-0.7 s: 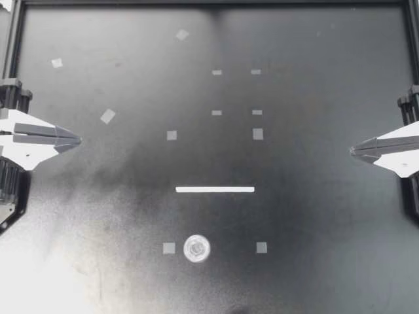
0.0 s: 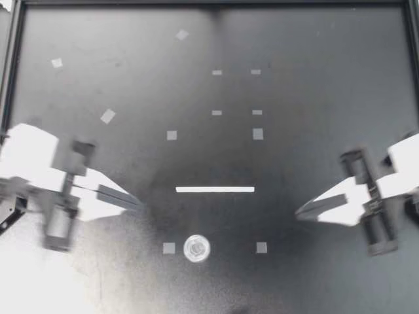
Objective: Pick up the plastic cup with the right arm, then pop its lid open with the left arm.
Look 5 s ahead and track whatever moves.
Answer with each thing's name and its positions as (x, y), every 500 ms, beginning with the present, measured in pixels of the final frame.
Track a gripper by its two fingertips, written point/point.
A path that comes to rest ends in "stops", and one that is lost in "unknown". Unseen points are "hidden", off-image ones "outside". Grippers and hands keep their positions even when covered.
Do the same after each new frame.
clear plastic cup: (197, 249) (197, 249) (197, 249) (197, 249) (197, 249) (196, 251) (196, 253) (195, 253) (207, 247) (231, 231) (239, 227)
clear plastic lid: (197, 249) (197, 249) (197, 249) (197, 249) (197, 249) (193, 251) (190, 251) (188, 252) (200, 247) (226, 231) (240, 217)
left gripper: (144, 205)/(143, 210) (165, 227)/(164, 231) (186, 248)/(185, 252) (190, 253)/(189, 256) (190, 253)/(189, 256) (187, 251)/(186, 254) (188, 250)/(187, 253) (188, 250)/(186, 253) (188, 248)/(187, 251) (202, 240)/(201, 244) (217, 237)/(216, 241)
right gripper: (295, 213)/(297, 217) (263, 222)/(264, 235) (230, 230)/(231, 253) (216, 237)/(217, 262) (208, 241)/(209, 265) (205, 242)/(206, 266) (200, 244)/(201, 266) (195, 246)/(196, 264) (204, 240)/(205, 257) (229, 221)/(229, 243) (231, 217)/(233, 240)

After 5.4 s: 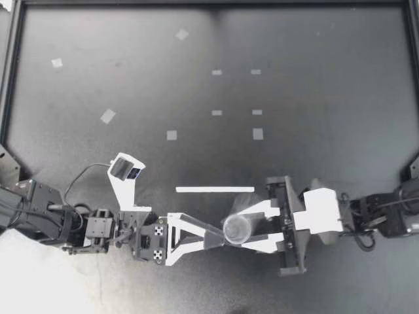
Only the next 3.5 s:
clear plastic cup: (238, 230) (247, 228) (257, 227) (258, 228) (255, 229) (252, 231) stops
clear plastic lid: (246, 206) (256, 157) (266, 109) (268, 99) stops
left gripper: (225, 238)/(224, 241) (214, 231)/(212, 251) (204, 224)/(200, 260) (202, 222)/(198, 262) stops
right gripper: (224, 221)/(227, 243) (233, 221)/(236, 243) (242, 221)/(245, 243) (242, 222)/(245, 244) (241, 223)/(243, 245) (239, 224)/(241, 246) stops

